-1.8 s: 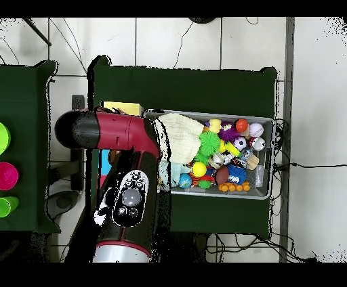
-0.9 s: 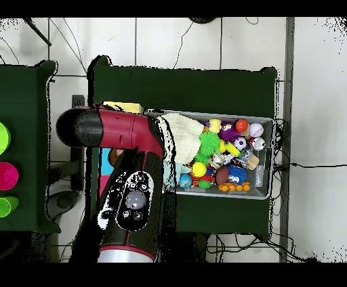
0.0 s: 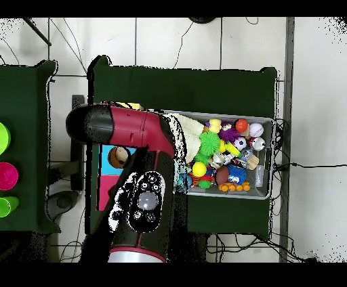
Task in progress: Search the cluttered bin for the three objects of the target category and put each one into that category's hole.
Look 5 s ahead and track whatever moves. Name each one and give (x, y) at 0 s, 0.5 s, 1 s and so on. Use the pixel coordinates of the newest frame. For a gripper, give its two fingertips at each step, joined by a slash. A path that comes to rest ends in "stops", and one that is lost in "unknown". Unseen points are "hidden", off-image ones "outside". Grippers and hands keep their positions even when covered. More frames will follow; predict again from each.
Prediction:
gripper: (130, 112)/(130, 112) (129, 114)/(129, 114) (129, 116)/(129, 116) (131, 122)/(131, 122) (128, 124)/(128, 124) (122, 125)/(122, 125) (123, 124)/(123, 124) (127, 118)/(127, 118) (128, 118)/(128, 118) (128, 118)/(128, 118) (122, 116)/(122, 116)

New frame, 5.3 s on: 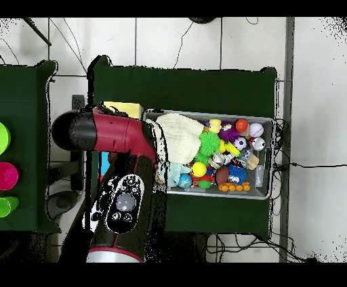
gripper: (119, 114)/(119, 114) (118, 108)/(118, 108) (120, 106)/(120, 106) (139, 97)/(139, 97) (168, 97)/(168, 97) (188, 101)/(188, 101) (192, 102)/(193, 103) (180, 102)/(191, 108) (178, 108)/(188, 114) (176, 113)/(186, 119) (171, 115)/(182, 120)

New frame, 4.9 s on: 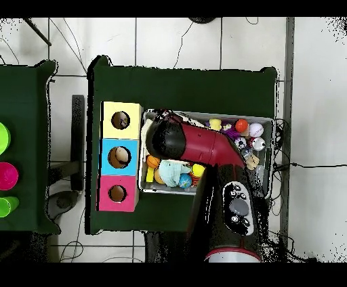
cream knitted cloth: (173, 138) (173, 138) (173, 138) (173, 138) (173, 138) (173, 138) (173, 138) (174, 138) (174, 139) (175, 138) (186, 138)
gripper: (172, 114)/(183, 119) (165, 119)/(175, 123) (162, 125)/(172, 129) (162, 127)/(172, 131) (168, 130)/(178, 134) (172, 133)/(182, 137) (174, 137)/(183, 140) (177, 138)/(186, 142) (179, 139)/(179, 139) (179, 138)/(179, 138) (200, 138)/(200, 138)

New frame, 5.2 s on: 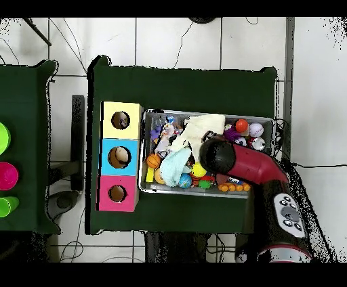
cream knitted cloth: (200, 138) (206, 141) (207, 142) (207, 143) (210, 145) (222, 153) (235, 170) stops
blue spiky ball: hidden (181, 141) (181, 141) (181, 141) (181, 141) (184, 140) (190, 139) (193, 138) (192, 138) (189, 138) (188, 139)
crumpled white tissue: (164, 142) (159, 140) (157, 139) (157, 139) (156, 139) stops
gripper: (220, 139)/(220, 139) (230, 143)/(230, 143) (223, 149)/(223, 149) (223, 149)/(223, 149) (228, 152)/(228, 152) (241, 161)/(241, 161) (251, 177)/(251, 177) (252, 182)/(252, 182) (247, 178)/(247, 178) (239, 173)/(250, 178) (239, 174)/(249, 179)

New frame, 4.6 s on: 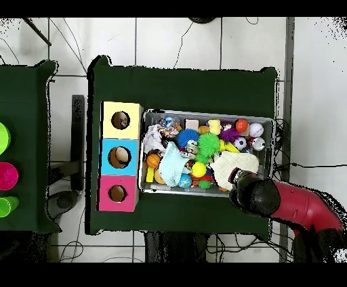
gripper: (239, 174)/(249, 179) (237, 172)/(247, 177) (223, 166)/(233, 170) (204, 161)/(215, 165) (181, 154)/(192, 158) (167, 154)/(176, 159) (165, 154)/(174, 160) (166, 148)/(174, 154) (167, 142)/(175, 150) (164, 136)/(171, 143) (165, 134)/(173, 142)

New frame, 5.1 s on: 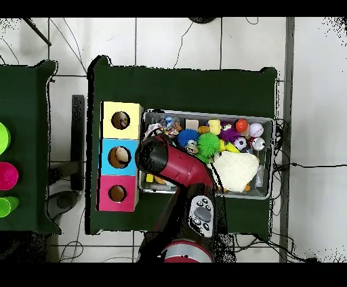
multicoloured candy wrapper: (169, 131) (169, 131) (168, 131) (166, 131) (161, 130) (156, 125) (158, 120) stops
gripper: (165, 134)/(173, 142) (167, 133)/(174, 141) (165, 134)/(171, 141) (163, 133)/(169, 141) (159, 133)/(166, 140) (155, 132)/(162, 140) (157, 132)/(164, 139) (157, 132)/(164, 139) (158, 131)/(165, 139) (158, 129)/(164, 137) (153, 129)/(159, 137)

